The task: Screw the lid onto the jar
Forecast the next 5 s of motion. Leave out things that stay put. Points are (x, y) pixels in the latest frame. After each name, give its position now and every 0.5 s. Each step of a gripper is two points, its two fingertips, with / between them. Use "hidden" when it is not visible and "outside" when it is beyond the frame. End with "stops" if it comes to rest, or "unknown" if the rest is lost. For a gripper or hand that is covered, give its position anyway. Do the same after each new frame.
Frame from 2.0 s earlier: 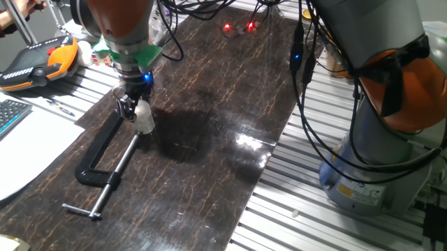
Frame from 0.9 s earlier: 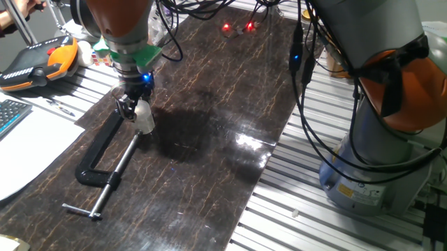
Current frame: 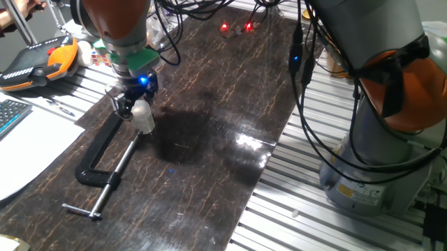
gripper: (130, 118)/(148, 105) (130, 118)/(149, 106) (129, 117)/(150, 107) (128, 116)/(151, 108) (127, 115)/(151, 109) (127, 113)/(152, 111) (127, 112)/(151, 112) (127, 110)/(150, 114) (128, 110)/(150, 115) stops

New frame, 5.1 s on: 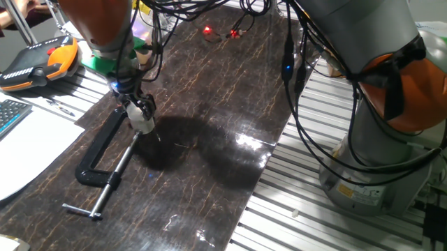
gripper: (129, 108)/(147, 117) (130, 107)/(146, 118) (130, 107)/(144, 119) (131, 107)/(144, 119) (129, 104)/(145, 120) (129, 103)/(147, 116) (126, 103)/(148, 114) (124, 104)/(149, 112) (122, 105)/(149, 109) (120, 105)/(149, 106) (120, 107)/(150, 104)

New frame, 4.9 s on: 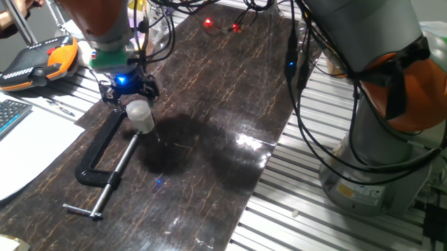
gripper: (120, 107)/(150, 104) (120, 108)/(150, 102) (121, 110)/(150, 101) (122, 112)/(149, 99) (123, 113)/(148, 98) (125, 114)/(146, 97) (128, 115)/(145, 97) (129, 116)/(143, 96) (130, 117)/(143, 97) (131, 119)/(145, 99) (131, 119)/(145, 100)

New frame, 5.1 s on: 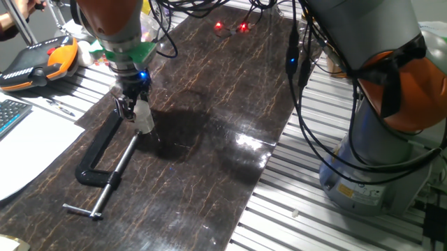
gripper: (131, 120)/(145, 100) (131, 120)/(146, 101) (132, 121)/(147, 102) (134, 121)/(146, 105) (134, 121)/(146, 105) (133, 121)/(147, 106) (132, 120)/(148, 106) (130, 119)/(149, 107) (129, 119)/(150, 108) stops

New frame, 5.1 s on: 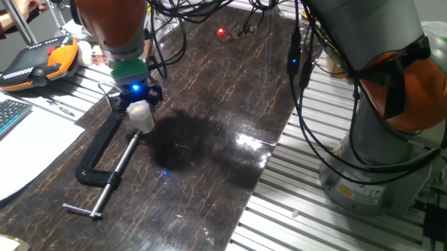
gripper: (128, 117)/(151, 110) (127, 115)/(152, 111) (127, 115)/(152, 112) (127, 112)/(151, 113) (128, 111)/(150, 115) (128, 110)/(149, 116) (129, 109)/(148, 117) (130, 108)/(147, 118) (131, 108)/(145, 119) stops

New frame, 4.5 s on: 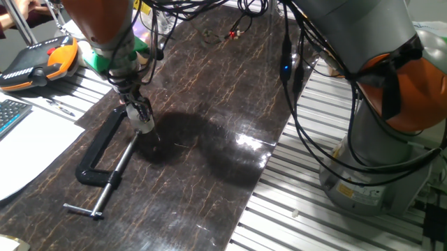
gripper: (132, 108)/(145, 120) (132, 107)/(144, 120) (132, 106)/(143, 120) (131, 104)/(145, 120) (128, 104)/(146, 118) (126, 105)/(148, 116) (124, 106)/(149, 113) (122, 107)/(149, 111) (121, 108)/(150, 108) (121, 110)/(150, 106) (121, 112)/(150, 105)

